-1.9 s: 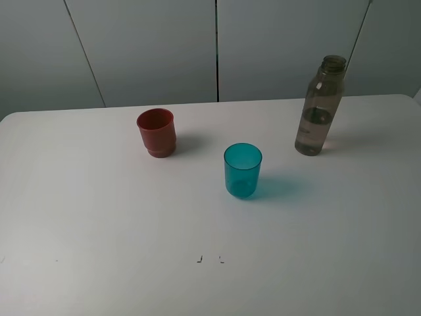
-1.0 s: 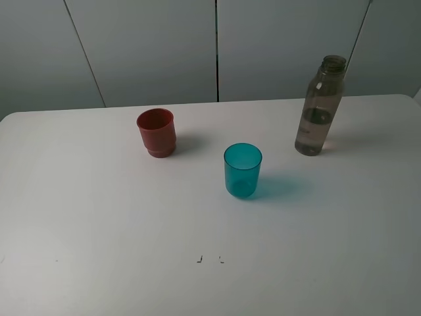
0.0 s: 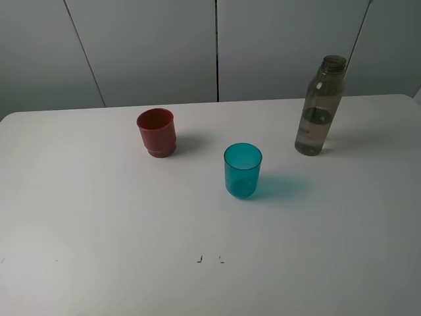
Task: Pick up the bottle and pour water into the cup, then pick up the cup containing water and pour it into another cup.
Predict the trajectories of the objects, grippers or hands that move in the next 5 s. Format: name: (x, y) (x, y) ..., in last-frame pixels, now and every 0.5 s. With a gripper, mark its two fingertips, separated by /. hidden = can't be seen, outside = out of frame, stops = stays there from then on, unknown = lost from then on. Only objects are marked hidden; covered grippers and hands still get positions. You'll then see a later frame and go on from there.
black robot gripper: outside outside outside outside (334, 134)/(368, 122) (317, 148)/(352, 136) (305, 148)/(341, 137) (298, 137)/(335, 127) (291, 126)/(329, 117) (290, 119)/(325, 111) (293, 115)/(325, 109)

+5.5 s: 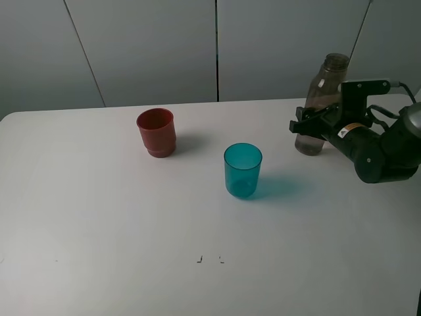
smoky transparent bottle: (322, 105) (319, 106) (322, 85) (301, 81) (292, 86) (289, 93) (289, 101) (289, 109) stops
black robot gripper: (297, 112)/(325, 107) (294, 112)/(323, 108) (295, 94)/(327, 87) (279, 97)/(309, 78) (274, 104)/(300, 78) (273, 110)/(295, 79) (278, 120)/(295, 88) (283, 130)/(296, 95) (285, 130)/(295, 95) (288, 130)/(295, 95) (289, 129)/(294, 94)

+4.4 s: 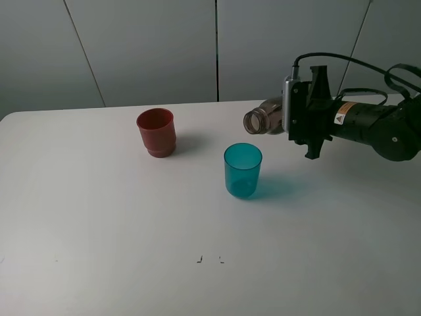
smoky transparent bottle: (289, 111) (290, 110) (290, 109) (290, 109) (290, 108) (289, 104) (289, 101) stops
black robot gripper: (287, 130)/(295, 95) (289, 130)/(294, 94) (290, 129)/(293, 94) (292, 128)/(292, 93) (293, 126)/(291, 92) (294, 123)/(290, 89) (294, 120)/(289, 86) (295, 118)/(288, 85) (296, 117)/(287, 85) (297, 116)/(287, 84) (298, 114)/(286, 84)

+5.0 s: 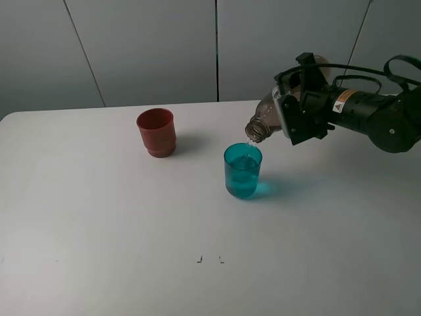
smoky transparent bottle: (289, 98) (289, 97) (289, 97) (284, 105) (284, 98) (307, 88) (318, 85) (316, 87) (315, 90) (320, 89) (325, 89)
black robot gripper: (298, 115)/(286, 84) (299, 114)/(286, 84) (298, 115)/(286, 84) (288, 123)/(288, 89) (272, 117)/(291, 84) (285, 104)/(314, 85) (292, 97)/(324, 87) (290, 97)/(321, 89) (291, 99)/(321, 91) (296, 98)/(326, 91) (301, 97)/(330, 91)

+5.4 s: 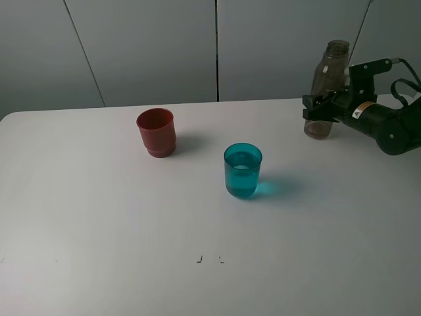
black robot gripper: (303, 99)/(332, 93) (302, 99)/(333, 94) (299, 106)/(340, 98) (308, 123)/(346, 113) (308, 155)/(345, 137) (290, 178)/(322, 151) (268, 192)/(296, 159) (259, 196)/(286, 160) (255, 199)/(279, 162) (247, 199)/(266, 162) (241, 192)/(259, 155)

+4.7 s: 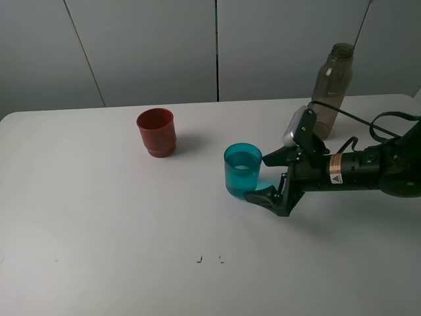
teal transparent cup: (242, 170) (242, 170) (242, 170) (242, 170) (242, 170) (242, 170) (242, 169) (243, 169) (244, 165) (247, 132) (223, 95)
black robot gripper: (244, 196)/(262, 159) (238, 190)/(256, 153) (228, 190)/(247, 151) (227, 188)/(245, 149) (224, 190)/(242, 149) (220, 187)/(238, 148) (220, 184)/(237, 149) (221, 181)/(237, 151) (222, 174)/(238, 148) (222, 139)/(242, 116) (198, 98)/(219, 82)

